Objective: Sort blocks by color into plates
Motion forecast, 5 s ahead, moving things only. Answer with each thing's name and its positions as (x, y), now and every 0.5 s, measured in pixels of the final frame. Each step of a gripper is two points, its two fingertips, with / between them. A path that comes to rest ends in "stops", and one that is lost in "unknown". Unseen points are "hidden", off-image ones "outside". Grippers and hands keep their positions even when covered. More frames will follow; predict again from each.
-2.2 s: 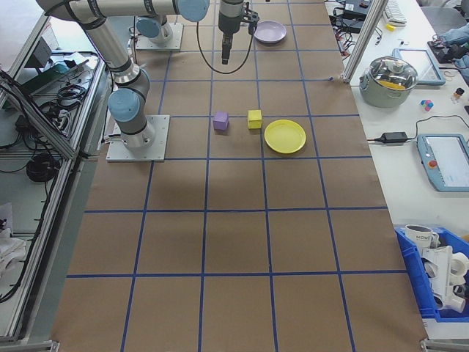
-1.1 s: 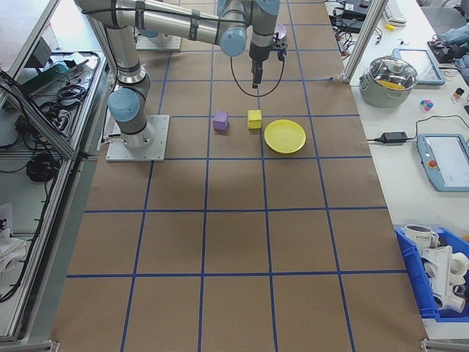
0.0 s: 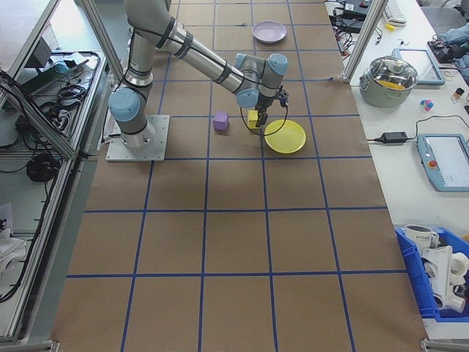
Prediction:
yellow block: (254, 119) (265, 121) (276, 123) (287, 126) (287, 129) stops
purple block: (221, 120) (221, 120) (221, 120) (221, 120) (221, 120) (221, 120) (221, 120) (221, 120) (224, 112) (232, 90) (240, 67)
robot's right gripper: (256, 120)/(257, 123) (257, 117)/(257, 121) (276, 114)/(276, 118) (289, 117)/(290, 132) (289, 116)/(290, 132) (268, 106)/(267, 121) (236, 108)/(233, 123) (222, 121)/(221, 123) (223, 118)/(222, 120) (235, 88)/(234, 90) (245, 60)/(240, 68)

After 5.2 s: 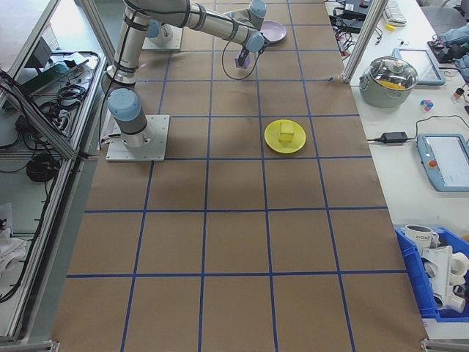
purple block: (243, 60) (243, 61) (243, 62) (243, 62) (243, 62) (243, 62) (243, 62) (243, 62) (243, 62) (243, 62) (251, 49)
robot's left gripper: outside/(263, 0) outside/(263, 1) outside/(261, 5) (252, 15)/(248, 24) (242, 33)/(236, 41) (241, 42)/(234, 51) (243, 50)/(237, 58) (244, 54)/(238, 63) (241, 60)/(237, 65) (239, 64)/(239, 64) (240, 57)/(240, 57)
robot's right gripper: (247, 56)/(240, 66) (249, 55)/(244, 66) (254, 58)/(251, 70) (252, 59)/(251, 73) (258, 43)/(257, 58) (258, 41)/(257, 56) (258, 41)/(257, 56) (258, 41)/(257, 56) (258, 41)/(256, 56) (257, 42)/(256, 56) (253, 42)/(253, 57)

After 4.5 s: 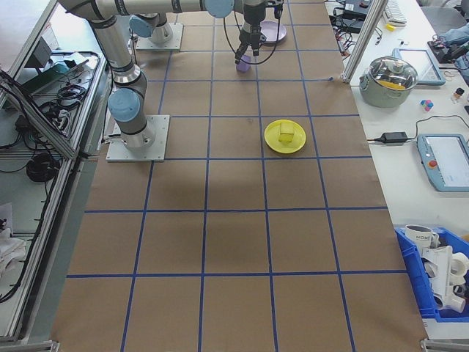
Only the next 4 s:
purple block: (243, 62) (252, 47) (262, 31) (268, 19) (266, 25) (265, 31) stops
robot's left gripper: (239, 64)/(239, 64) (240, 55)/(240, 55) (261, 28)/(261, 28) (268, 17)/(268, 17) (270, 15)/(268, 24) (269, 15)/(269, 24) (269, 4)/(268, 13) outside/(260, 3) outside/(257, 1)

